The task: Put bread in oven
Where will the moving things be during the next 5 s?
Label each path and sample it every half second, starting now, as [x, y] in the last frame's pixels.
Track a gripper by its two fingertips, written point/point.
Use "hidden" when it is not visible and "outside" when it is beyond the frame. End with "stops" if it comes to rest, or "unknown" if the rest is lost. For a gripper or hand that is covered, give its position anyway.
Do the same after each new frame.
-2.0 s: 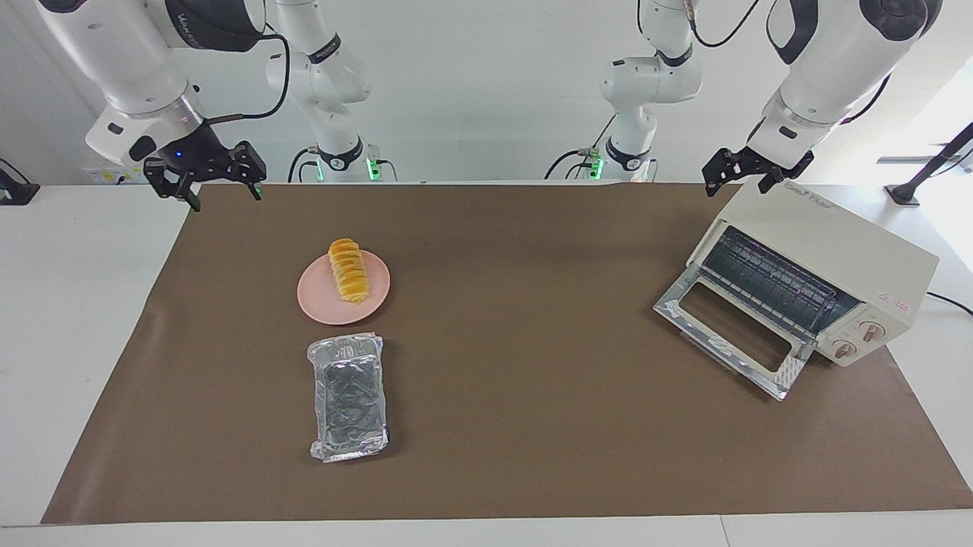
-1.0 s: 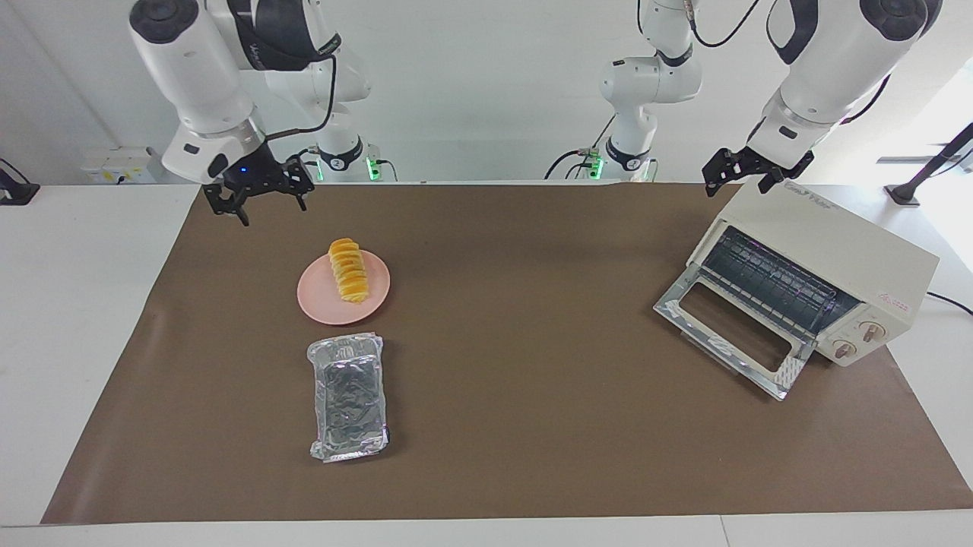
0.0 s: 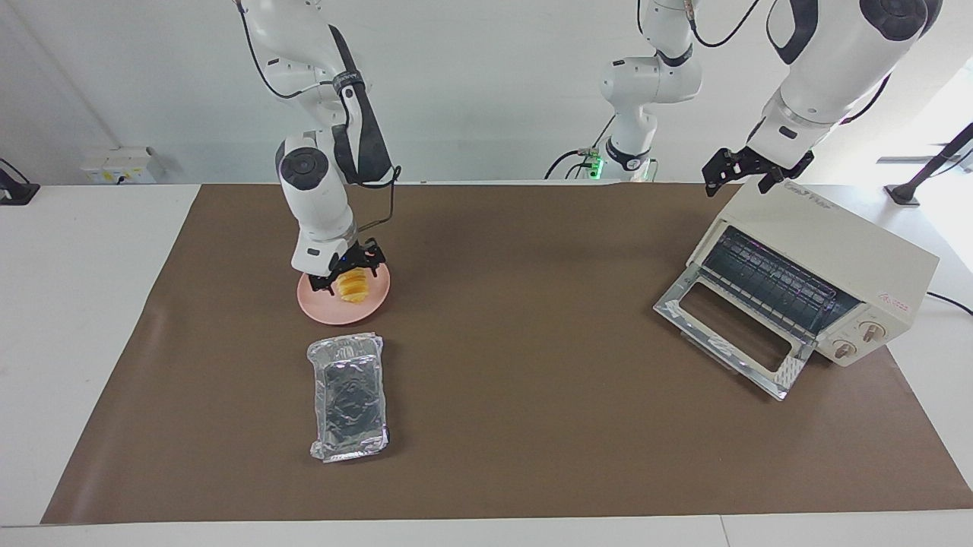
yellow ridged bread loaf: [348, 269] [348, 269] [350, 270] [341, 268] [328, 286] [332, 334] [343, 375] [347, 394] [352, 401] stops
robot's right gripper: [332, 293]/[371, 276] [337, 301]/[374, 284] [349, 297]/[363, 290] [345, 288]/[350, 285] [318, 304]/[324, 302] [320, 365]/[327, 363] [332, 402]/[339, 401] [339, 430]/[345, 428] [331, 425]/[361, 417] [298, 415]/[348, 401] [290, 425]/[336, 408]

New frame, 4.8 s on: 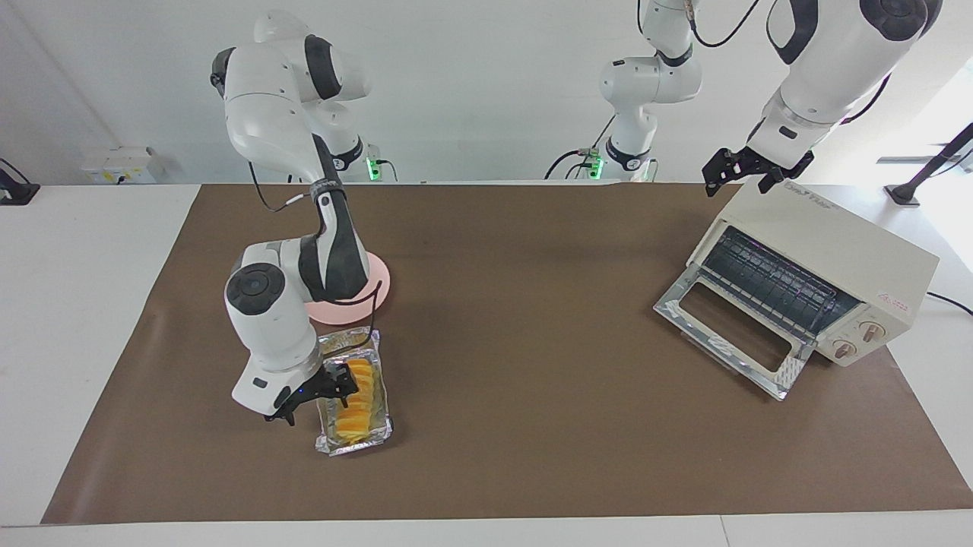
yellow ridged bread loaf: [354, 400] [354, 400] [353, 399] [365, 365] [431, 317] [521, 284] [539, 295] stops
aluminium foil tray: [351, 392] [351, 392] [350, 391] [362, 356] [431, 307] [525, 274] [541, 286] stops
robot's left gripper: [713, 192]/[762, 188] [713, 192]/[762, 188] [713, 192]/[762, 188] [713, 192]/[762, 188] [713, 192]/[762, 188] [713, 192]/[762, 188] [713, 192]/[762, 188] [708, 192]/[757, 189] [648, 196]/[699, 197] [536, 237]/[582, 238] [500, 287]/[531, 286]
robot's right gripper: [292, 420]/[341, 404] [292, 424]/[328, 410] [319, 415]/[320, 415] [321, 388]/[322, 388] [404, 314]/[405, 314] [504, 296]/[505, 296] [514, 306]/[515, 306] [501, 306]/[524, 303] [454, 294]/[499, 291] [334, 299]/[385, 290] [257, 255]/[312, 244]

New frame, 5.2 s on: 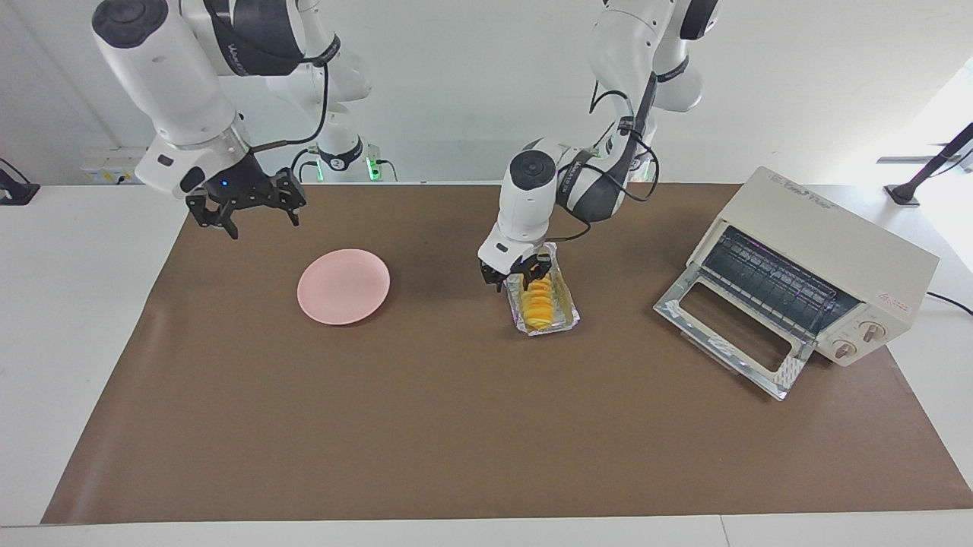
yellow ridged bread loaf: [537, 296] [540, 298] [607, 312] [744, 329] [762, 310] [776, 294] stops
aluminium foil tray: [537, 287] [541, 289] [607, 303] [743, 318] [762, 302] [776, 289] stops
robot's left gripper: [499, 292]/[524, 290] [505, 292]/[509, 291] [575, 305]/[575, 305] [716, 326]/[717, 325] [734, 314]/[734, 314] [753, 301]/[753, 300] [756, 295]/[757, 294] [751, 307]/[771, 289] [765, 308]/[797, 281] [740, 212]/[788, 199] [723, 203]/[771, 198]
robot's right gripper: [238, 235]/[294, 223] [212, 214]/[268, 204] [204, 213]/[261, 205] stops

